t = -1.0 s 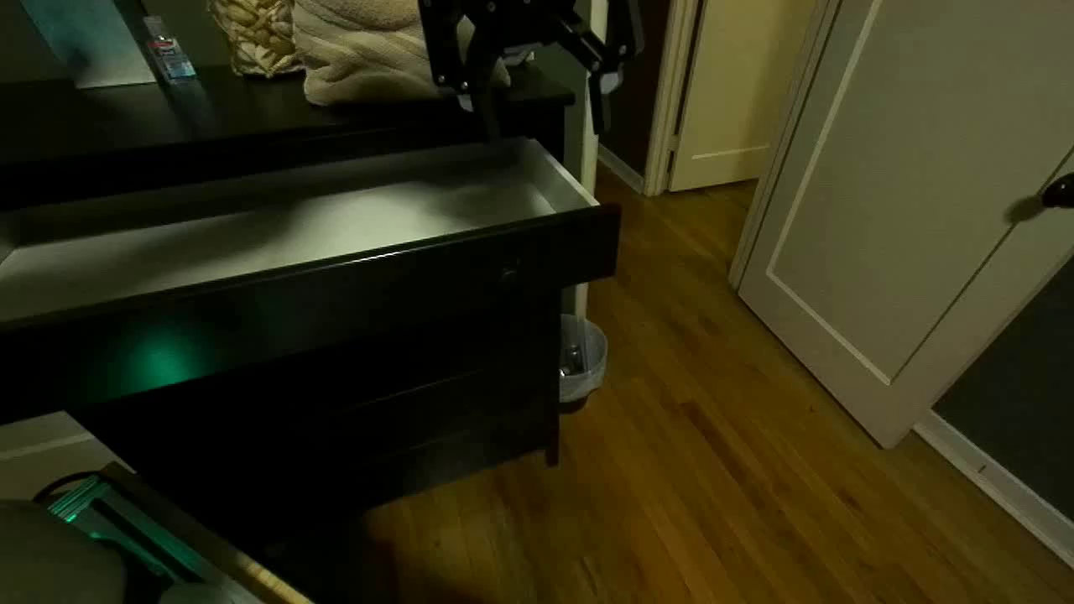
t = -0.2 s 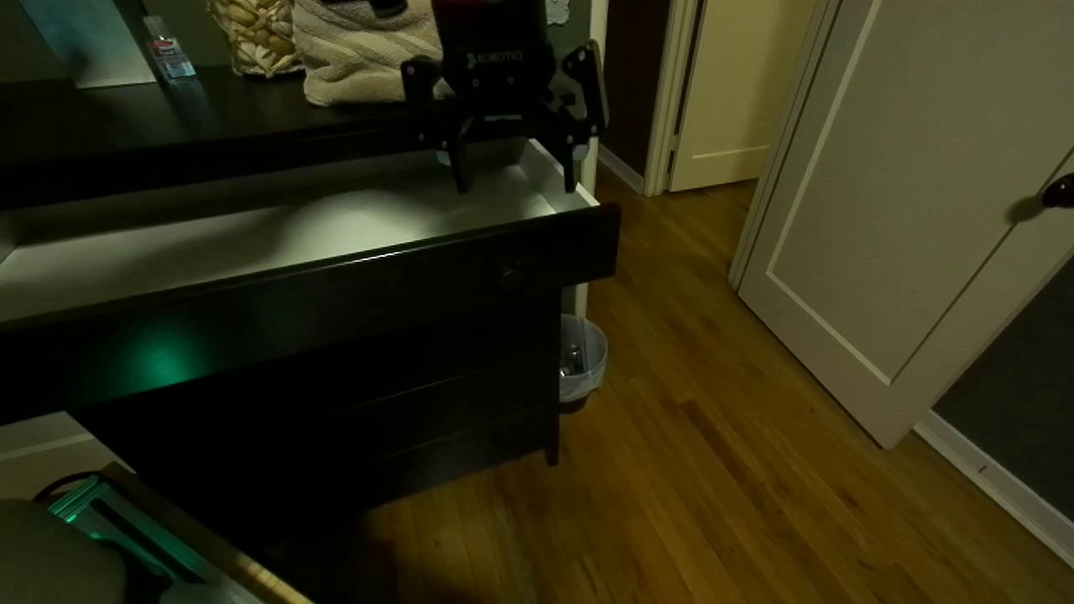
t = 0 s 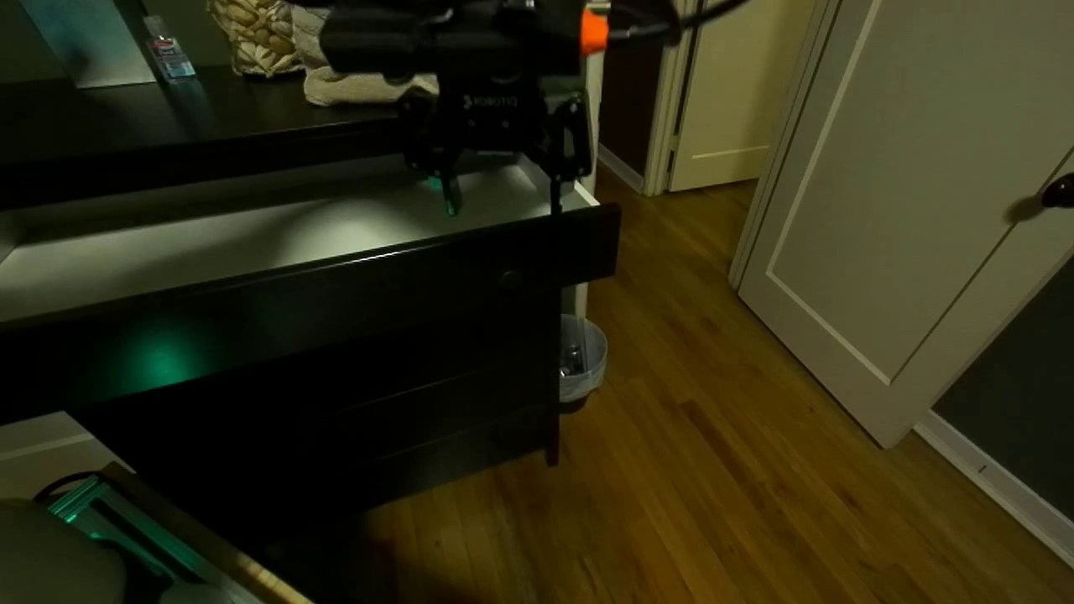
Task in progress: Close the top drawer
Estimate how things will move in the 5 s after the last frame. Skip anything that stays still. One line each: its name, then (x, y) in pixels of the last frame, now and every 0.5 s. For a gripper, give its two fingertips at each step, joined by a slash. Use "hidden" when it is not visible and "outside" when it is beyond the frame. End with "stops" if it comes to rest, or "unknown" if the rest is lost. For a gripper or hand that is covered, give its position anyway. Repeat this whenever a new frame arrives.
black drawer with white interior: (289, 268) (289, 268) (288, 262) (287, 245) (287, 235) (287, 232) (286, 224) (285, 210) (285, 203) (285, 198) (285, 193)
gripper: (557, 215)/(464, 213) (524, 261)/(440, 259) (509, 256)/(433, 266) (471, 238)/(399, 249) (465, 232)/(394, 243) (462, 231)/(391, 242) (436, 224)/(368, 236) (418, 204)/(356, 218) (416, 193)/(357, 203) stops

